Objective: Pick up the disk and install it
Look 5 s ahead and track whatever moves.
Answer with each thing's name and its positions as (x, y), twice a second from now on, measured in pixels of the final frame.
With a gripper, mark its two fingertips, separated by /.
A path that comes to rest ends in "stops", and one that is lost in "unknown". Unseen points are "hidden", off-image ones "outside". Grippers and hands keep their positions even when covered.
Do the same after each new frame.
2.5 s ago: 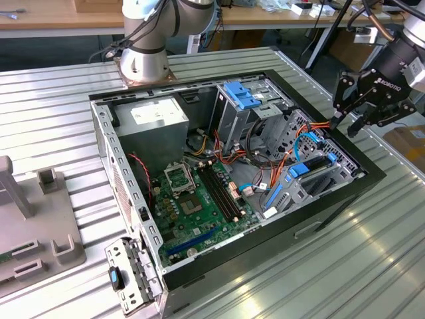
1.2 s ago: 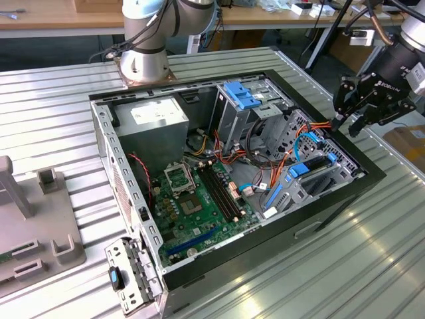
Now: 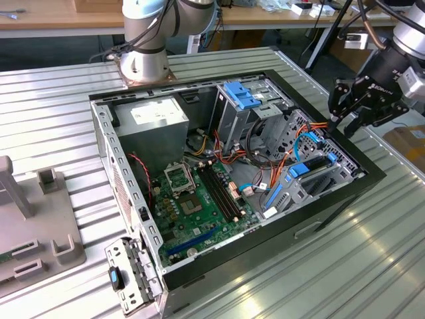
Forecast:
gripper: (332, 128)/(348, 133) (330, 128)/(346, 133) (331, 126)/(347, 130) (331, 126)/(347, 130) (334, 127)/(343, 130) (334, 127)/(342, 129) (334, 127)/(343, 129) (333, 127)/(341, 129) (332, 126)/(340, 128) stops

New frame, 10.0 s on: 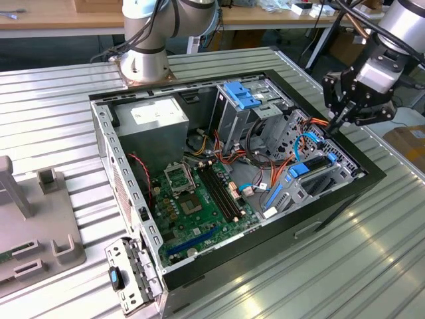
red and orange power cable: (302, 132) (303, 133) (303, 133) (304, 134) (304, 135) (304, 136) (304, 137) (304, 138) (303, 140) (304, 142) (304, 145)
gripper: (333, 127)/(335, 129) (334, 128)/(336, 130) (334, 128)/(337, 130) (334, 128)/(337, 130) (333, 130)/(335, 132) (332, 131)/(335, 133) (330, 131)/(333, 134) (328, 134)/(331, 136) (328, 134)/(331, 136) (328, 135)/(330, 137) (324, 140)/(326, 143)

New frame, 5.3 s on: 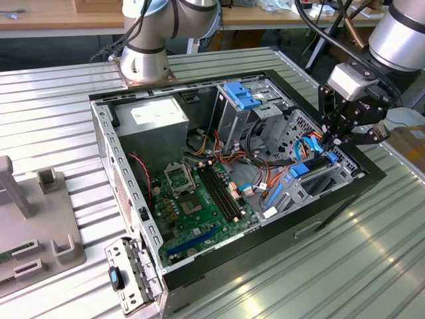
gripper: (327, 145)/(329, 147) (324, 145)/(326, 148) (322, 147)/(324, 149) (323, 151)/(325, 154) (321, 153)/(324, 155) stops

